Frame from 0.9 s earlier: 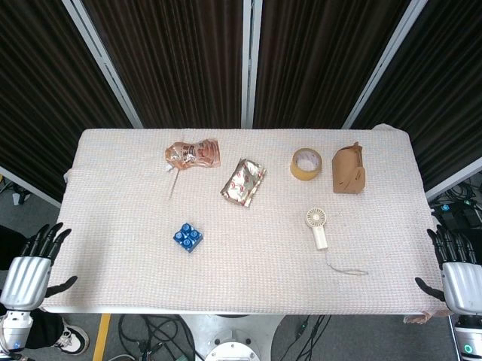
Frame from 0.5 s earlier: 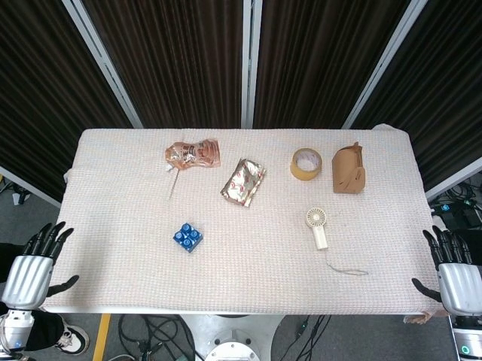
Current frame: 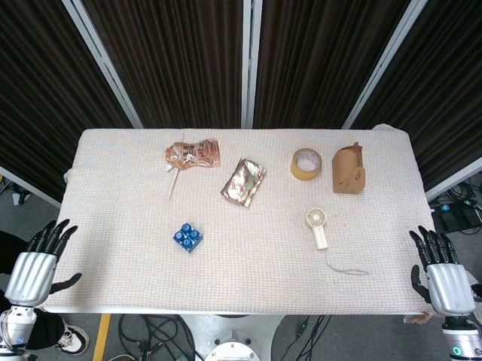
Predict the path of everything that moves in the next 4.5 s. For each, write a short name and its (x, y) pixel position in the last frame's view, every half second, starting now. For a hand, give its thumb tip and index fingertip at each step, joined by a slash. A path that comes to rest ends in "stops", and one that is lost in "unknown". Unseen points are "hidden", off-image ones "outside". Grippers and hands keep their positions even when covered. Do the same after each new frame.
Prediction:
left robot hand: (81, 274)/(78, 226) (83, 276)/(80, 229) (82, 277)/(78, 229) (80, 276)/(76, 229) (80, 276)/(76, 229) (81, 278)/(77, 230) (81, 278)/(77, 230) (81, 278)/(77, 230) (84, 280)/(80, 232) (86, 282)/(83, 235)
right robot hand: (416, 265)/(410, 231) (394, 263)/(384, 236) (368, 261)/(356, 235) (347, 257)/(334, 231) (337, 254)/(324, 228) (333, 253)/(320, 227) (332, 254)/(319, 227) (346, 246)/(333, 217) (384, 254)/(379, 220) (412, 268)/(415, 230)

